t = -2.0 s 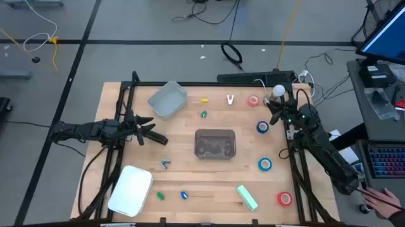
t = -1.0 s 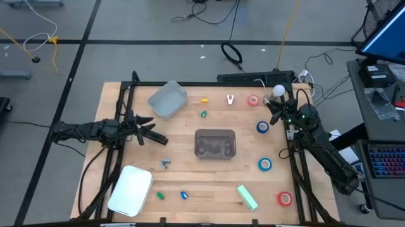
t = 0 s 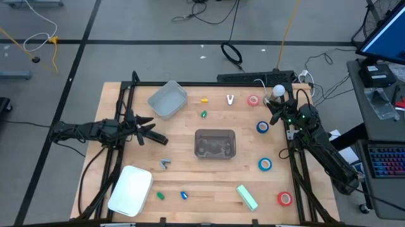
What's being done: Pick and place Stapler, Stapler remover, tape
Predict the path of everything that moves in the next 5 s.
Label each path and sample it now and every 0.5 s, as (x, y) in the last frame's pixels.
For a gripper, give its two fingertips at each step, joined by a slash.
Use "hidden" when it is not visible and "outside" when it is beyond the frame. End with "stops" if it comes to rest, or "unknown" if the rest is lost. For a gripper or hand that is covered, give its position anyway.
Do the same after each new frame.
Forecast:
robot's right gripper: (267, 104)/(269, 102) (267, 104)/(269, 102) (267, 104)/(269, 102) (267, 104)/(269, 102) (268, 99)/(270, 97) (268, 99)/(270, 97) (269, 98)/(270, 97) (262, 108)/(263, 107) (262, 118)/(261, 116) (269, 120)/(266, 118) (268, 104)/(266, 103)

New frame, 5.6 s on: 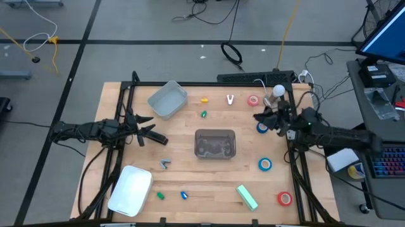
robot's right gripper: (253, 119)/(252, 117) (242, 149)/(242, 147) (248, 180)/(249, 178) (256, 188)/(257, 188) (256, 197)/(256, 197) (262, 199)/(262, 199) (266, 199)/(267, 198) (265, 198)/(265, 198) (265, 198)/(266, 197) (262, 201)/(268, 195) (261, 205)/(269, 196)

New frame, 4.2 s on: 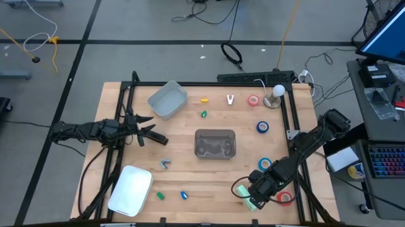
mint green stapler: (247, 197) (247, 197) (247, 197) (247, 197) (247, 197) (248, 198) (249, 198) (249, 199) (243, 187) (232, 163) (226, 139)
robot's left gripper: (154, 118)/(156, 125) (154, 118)/(156, 125) (154, 118)/(156, 125) (154, 118)/(156, 125) (154, 118)/(156, 125) (154, 118)/(156, 125) (154, 118)/(156, 125) (154, 116)/(156, 122) (150, 110)/(150, 115) (150, 108)/(150, 113) (176, 108)/(179, 115)
robot's right gripper: (264, 199)/(266, 196) (263, 203)/(269, 195) (252, 206)/(259, 199) (248, 204)/(256, 197) (243, 206)/(251, 199) (246, 209)/(254, 202) (248, 209)/(255, 202) (252, 208)/(255, 205) (244, 193)/(247, 190) (230, 167)/(233, 163) (231, 142)/(233, 137)

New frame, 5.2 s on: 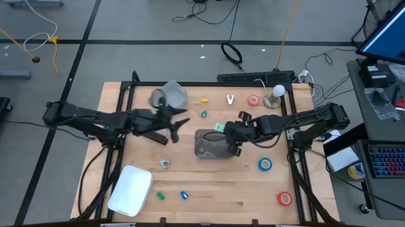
mint green stapler: (225, 130) (218, 122) (214, 114) (211, 116) (211, 117) (211, 118) hidden hidden hidden hidden hidden
robot's left gripper: (189, 110)/(192, 118) (204, 111)/(206, 119) (206, 112)/(208, 120) (209, 113)/(211, 121) (210, 114)/(210, 122) (211, 115)/(211, 123) (217, 116)/(215, 125) (215, 120)/(215, 125) (212, 117)/(211, 123) (187, 102)/(188, 107) (169, 91)/(172, 94)
robot's right gripper: (229, 135)/(231, 130) (221, 127)/(222, 122) (216, 121)/(217, 116) (216, 123)/(217, 118) (215, 125)/(216, 120) (214, 127)/(214, 122) (214, 128)/(215, 123) (215, 129)/(215, 124) (214, 131)/(216, 122) (216, 132)/(218, 122) (224, 132)/(226, 123)

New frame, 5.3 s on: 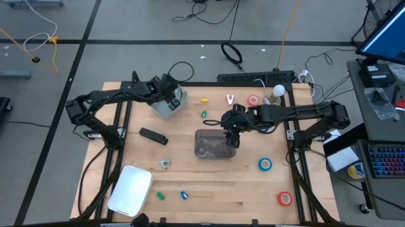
robot's left gripper: (169, 89)/(172, 92) (169, 89)/(172, 93) (166, 87)/(169, 90) (166, 90)/(169, 93) (165, 93)/(168, 97) (162, 95)/(166, 99) (164, 83)/(168, 87) (156, 118)/(156, 124) (159, 127)/(159, 133) (160, 128)/(160, 134) (159, 132)/(159, 138)
robot's right gripper: (224, 132)/(226, 123) (223, 132)/(225, 122) (222, 131)/(225, 122) (219, 131)/(222, 122) (219, 131)/(222, 122) (219, 131)/(222, 122) (219, 131)/(222, 122) (220, 131)/(222, 122) (221, 125)/(224, 116) (237, 121)/(241, 112) (247, 127)/(248, 119)

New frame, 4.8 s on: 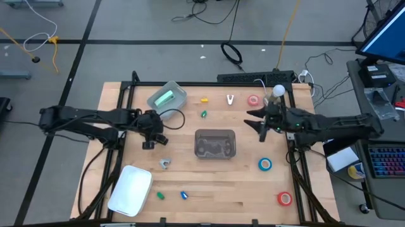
black stapler: (154, 136) (154, 136) (154, 136) (154, 136) (154, 136) (154, 136) (158, 123) (165, 107) (170, 93) (168, 98) (166, 102)
robot's left gripper: (160, 130)/(160, 136) (159, 133)/(158, 138) (159, 130)/(159, 136) (158, 127)/(158, 136) (160, 129)/(160, 139) (162, 132)/(162, 139) (163, 137)/(163, 141) (173, 111)/(174, 115) (176, 82)/(179, 86) (172, 90)/(175, 93) (172, 95)/(175, 98)
robot's right gripper: (244, 120)/(247, 113) (248, 127)/(248, 120) stops

